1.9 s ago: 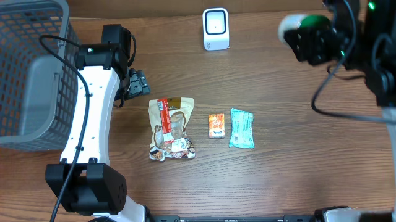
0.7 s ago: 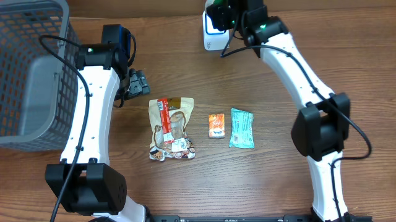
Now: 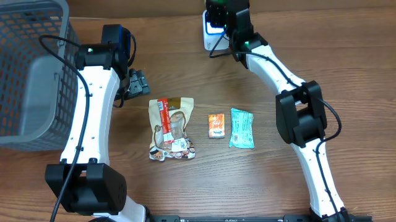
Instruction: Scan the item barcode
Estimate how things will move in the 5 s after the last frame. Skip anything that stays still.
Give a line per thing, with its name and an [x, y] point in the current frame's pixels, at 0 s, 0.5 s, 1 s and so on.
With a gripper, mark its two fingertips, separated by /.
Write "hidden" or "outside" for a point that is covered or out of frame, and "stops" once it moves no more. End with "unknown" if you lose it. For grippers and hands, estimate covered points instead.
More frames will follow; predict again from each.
green-lidded jar: [216, 5] [217, 5] [218, 5] [216, 5] [214, 4] hidden hidden [323, 103] [320, 112] [319, 117] hidden
robot's right gripper: [210, 5]/[225, 7] [211, 4]/[226, 7] [211, 5]/[227, 7] [209, 9]/[226, 7] [209, 2]/outside outside [315, 74]/[339, 77] [311, 111]/[330, 116] [307, 114]/[330, 120] [310, 101]/[337, 107] [273, 98]/[299, 102]

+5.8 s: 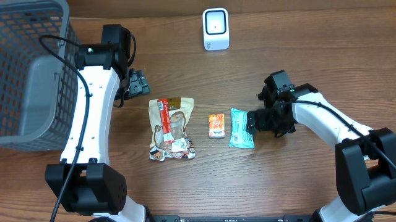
robot's right gripper: [247, 132]/[272, 130] [246, 128]/[270, 126] [246, 120]/[259, 118] [246, 128]/[253, 127] [262, 124]/[270, 124] [258, 116]/[286, 118] [251, 118]/[276, 115] [253, 121]/[277, 118] [251, 115]/[270, 112] [254, 107]/[261, 106] [258, 116]/[262, 115]

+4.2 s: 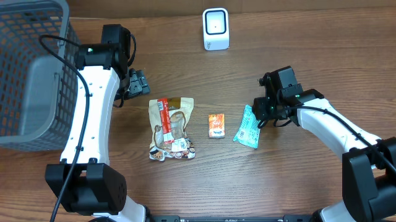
robot's right gripper: [253, 111]/[265, 110] [256, 113]/[262, 112] [255, 108]/[260, 107] [256, 112]/[258, 111] [270, 125]/[272, 125] [255, 121]/[266, 119] [257, 126]/[268, 124] [255, 127]/[266, 125] [254, 129]/[265, 126] [258, 133]/[259, 133] [266, 123]/[267, 123]

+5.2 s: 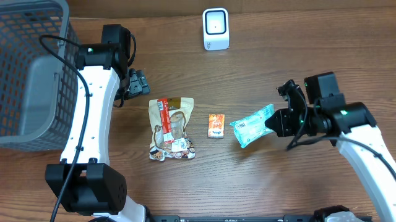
teal packet: [254, 126] [250, 127] [246, 128] [250, 81] [255, 35] hidden hidden hidden hidden [216, 12] [215, 17]
robot's right gripper: [269, 124]/[270, 124] [264, 125]/[265, 125] [262, 125]/[263, 125] [273, 94]/[274, 94] [272, 33]/[273, 33] [242, 13]/[243, 13] outside [228, 0]/[229, 0] [223, 11]/[223, 10] [218, 19]/[218, 18] [214, 25]/[214, 25]

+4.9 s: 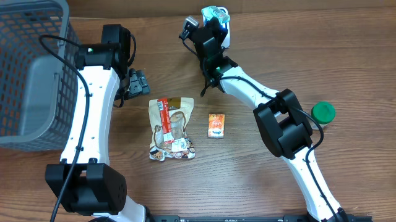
green-lidded jar: [320, 116] [320, 116] [320, 116] [320, 116] [320, 116] [320, 116] [320, 116] [320, 116] [320, 116] [320, 116] [328, 117]
teal packet: [215, 16] [214, 19] [216, 22] [216, 8] hidden hidden [281, 110] [275, 113] [277, 114] [291, 118] [302, 118]
robot's right gripper: [215, 24]/[215, 24] [213, 31]/[213, 31] [213, 34]/[213, 34] [217, 17]/[217, 17] [268, 19]/[269, 18] [298, 84]/[298, 84] [286, 104]/[286, 104] [270, 98]/[290, 97] [256, 96]/[259, 97] [273, 116]/[277, 117] [283, 117]/[289, 117]

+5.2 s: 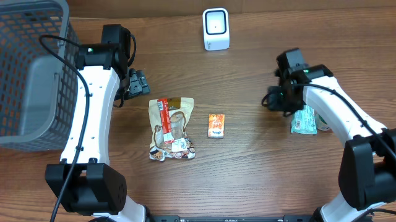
small orange pack: [216, 126] [216, 126] [216, 126] [216, 126] [216, 126] [216, 126] [216, 126] [219, 125] [226, 123] stops
robot's right gripper: [266, 107]/[276, 107] [226, 119]/[238, 117] [224, 115]/[227, 114] [220, 121]/[222, 120] [219, 125]/[219, 125] [219, 124]/[220, 124] [219, 123]/[219, 123] [224, 125]/[224, 125] [231, 124]/[231, 124] [238, 123]/[246, 125] [229, 112]/[244, 113]

